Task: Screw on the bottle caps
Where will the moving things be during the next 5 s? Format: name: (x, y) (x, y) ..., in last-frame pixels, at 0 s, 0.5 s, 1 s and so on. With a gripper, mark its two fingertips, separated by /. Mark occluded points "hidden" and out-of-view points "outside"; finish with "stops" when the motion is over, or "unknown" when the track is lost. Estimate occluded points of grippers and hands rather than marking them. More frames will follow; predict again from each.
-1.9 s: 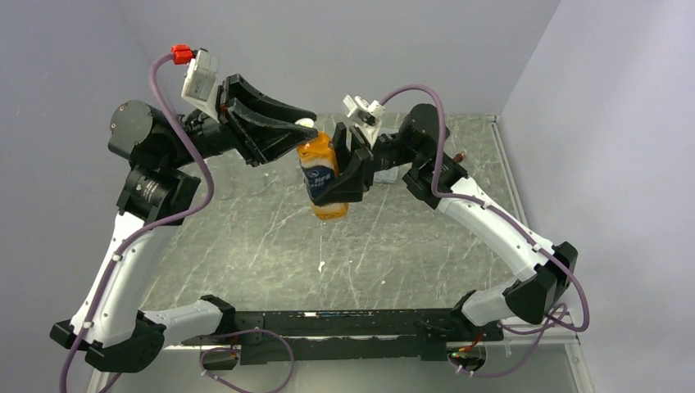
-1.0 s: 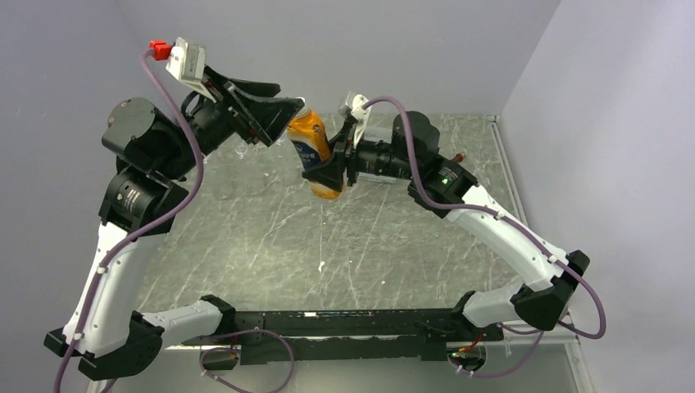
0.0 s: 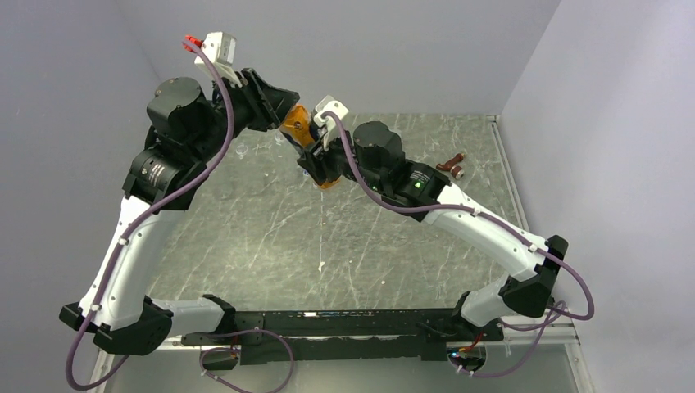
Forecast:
orange juice bottle: (308, 145) (312, 147) (323, 168) (331, 186) (335, 189) (359, 188) (383, 187) (407, 185) (412, 185) stops
robot's left gripper: (285, 93)/(296, 94) (292, 97)/(299, 98) (314, 115)/(316, 124) (319, 145)/(316, 158) (316, 142)/(315, 154) (314, 111)/(319, 117) (366, 120)/(373, 124) (413, 154)/(418, 159) (422, 154)/(428, 159) (421, 160)/(426, 166) (418, 159)/(428, 168)
robot's right gripper: (299, 160)/(313, 146) (303, 164)/(312, 149) (314, 193)/(308, 175) (329, 214)/(315, 197) (324, 210)/(313, 193) (336, 181)/(357, 157) (394, 160)/(428, 155) (446, 135)/(479, 139) (438, 136)/(473, 140) (432, 139)/(468, 142) (431, 140)/(467, 143)

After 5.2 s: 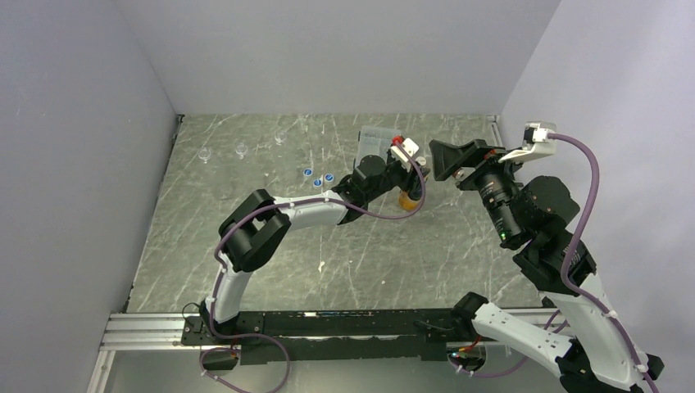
clear plastic bottle: (283, 158) hidden hidden hidden (283, 158) (283, 158) (284, 159) (294, 162) (304, 165) (316, 169) (331, 171)
robot's left gripper: (418, 160)/(429, 171) (413, 155)/(433, 175) (398, 140)/(423, 161) (280, 107)/(305, 108) (274, 131)/(293, 132) (270, 133)/(287, 134) (280, 134)/(281, 135) (282, 129)/(285, 129) (292, 139)/(296, 140) (306, 145)/(309, 146) (303, 136)/(320, 143)
robot's right gripper: (431, 140)/(466, 143) (430, 140)/(466, 144) (426, 140)/(463, 143) (391, 137)/(428, 137) (366, 152)/(401, 148) (364, 156)/(398, 152) (364, 159)/(398, 154) (338, 177)/(364, 159) (318, 201)/(336, 176) (313, 201)/(329, 177) (318, 188)/(327, 178)

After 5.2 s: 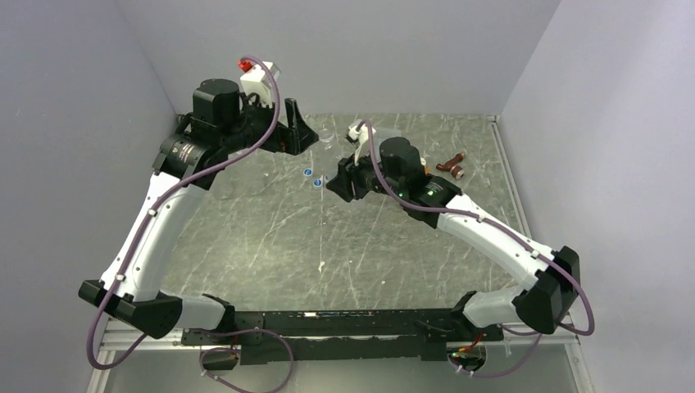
clear plastic bottle: (338, 172) (377, 172) (385, 172) (386, 173) (384, 174) (366, 186) (349, 195) (337, 198) (335, 207) stops
blue and white bottle cap: (329, 177) (329, 177) (329, 177) hidden hidden hidden (301, 140) (306, 157) (317, 178) stops
robot's left gripper: (288, 129)/(316, 136) (293, 134)/(317, 135) (323, 171)/(338, 175) (324, 177)/(336, 179) (326, 177)/(333, 179) (299, 127)/(306, 127) (297, 135)/(300, 137) (304, 153)/(304, 156) (314, 173)/(315, 179) (315, 177)/(317, 183) (318, 172)/(319, 178)
robot's right gripper: (328, 184)/(338, 175) (370, 181)/(383, 177) (374, 182)/(388, 178) (375, 182)/(389, 178) (374, 183)/(388, 179) (355, 201)/(364, 192) (341, 221)/(342, 208) (331, 226)/(332, 213) (332, 237)/(333, 224) stops

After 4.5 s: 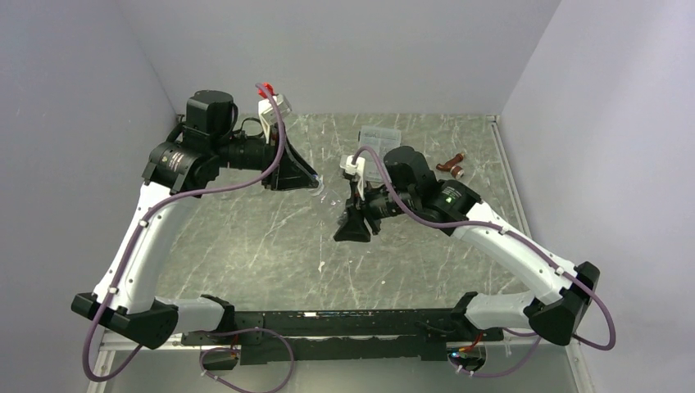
clear plastic bottle: (338, 206) (337, 205) (334, 206) (332, 205) (335, 191) (342, 161) (335, 151) stops
blue and white bottle cap: (318, 179) (319, 176) (315, 176) (311, 175) (317, 161) (332, 124) (326, 110) (324, 105) hidden hidden hidden
robot's left gripper: (316, 176)/(317, 182) (318, 172)/(319, 179) (316, 173)/(315, 182) (315, 175)/(312, 185) (314, 151)/(307, 185) (287, 111)/(306, 135) (286, 82)/(310, 98) (308, 85)/(329, 97) (318, 92)/(333, 100) (325, 95)/(332, 100) (328, 100)/(335, 104)
robot's right gripper: (335, 236)/(338, 223) (331, 238)/(332, 225) (326, 242)/(323, 229) (326, 246)/(321, 233) (325, 232)/(321, 216) (325, 181)/(333, 168) (320, 167)/(332, 157) (313, 163)/(326, 154) (313, 163)/(326, 154) (313, 163)/(326, 154) (315, 168)/(326, 158)

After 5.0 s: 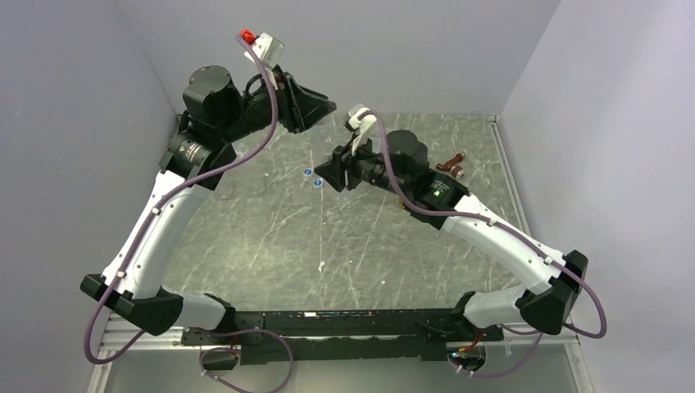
clear plastic bottle: (333, 148) (338, 163) (339, 177) (341, 174) (339, 165) (335, 155) (331, 144) (330, 144) (336, 157) (338, 173) (344, 155)
blue and white bottle cap: hidden hidden (324, 135) (327, 135) hidden hidden hidden hidden (323, 116) (322, 135) (334, 112)
robot's left gripper: (328, 100)/(335, 105) (338, 110)/(339, 119) (338, 129)/(335, 140) (339, 127)/(332, 161) (303, 93)/(321, 124) (300, 80)/(328, 91) (312, 88)/(338, 97) (326, 96)/(336, 100) (340, 111)/(346, 120) (346, 137)/(344, 156) (317, 106)/(335, 139)
robot's right gripper: (315, 169)/(326, 159) (319, 194)/(318, 181) (327, 214)/(318, 201) (325, 214)/(315, 199) (322, 175)/(328, 162) (320, 161)/(333, 152) (318, 158)/(331, 149) (315, 161)/(328, 152) (316, 184)/(319, 171) (323, 212)/(315, 197) (325, 183)/(327, 168)

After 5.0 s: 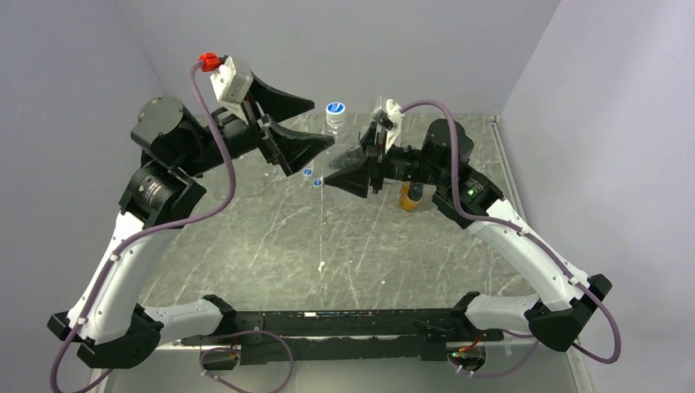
clear plastic bottle: (344, 153) (337, 146) (331, 144) (330, 143) (331, 145) (338, 155) (336, 154) (334, 151) (332, 149) stops
blue and white bottle cap: (336, 110) (329, 101) hidden hidden hidden hidden hidden hidden (321, 106) (318, 104) hidden
robot's left gripper: (314, 103)/(333, 137) (301, 79)/(329, 96) (306, 83)/(328, 92) (310, 86)/(331, 94) (320, 91)/(329, 95) (330, 103)/(337, 111) (338, 132)/(337, 145) (314, 105)/(330, 142) (289, 79)/(320, 92) (297, 85)/(322, 93) (305, 91)/(326, 97)
robot's right gripper: (325, 178)/(329, 164) (320, 163)/(332, 154) (317, 158)/(330, 149) (316, 158)/(329, 149) (316, 160)/(329, 151) (318, 181)/(322, 169) (330, 215)/(320, 201) (324, 189)/(324, 174) (316, 169)/(327, 158) (315, 163)/(328, 154) (314, 162)/(327, 153)

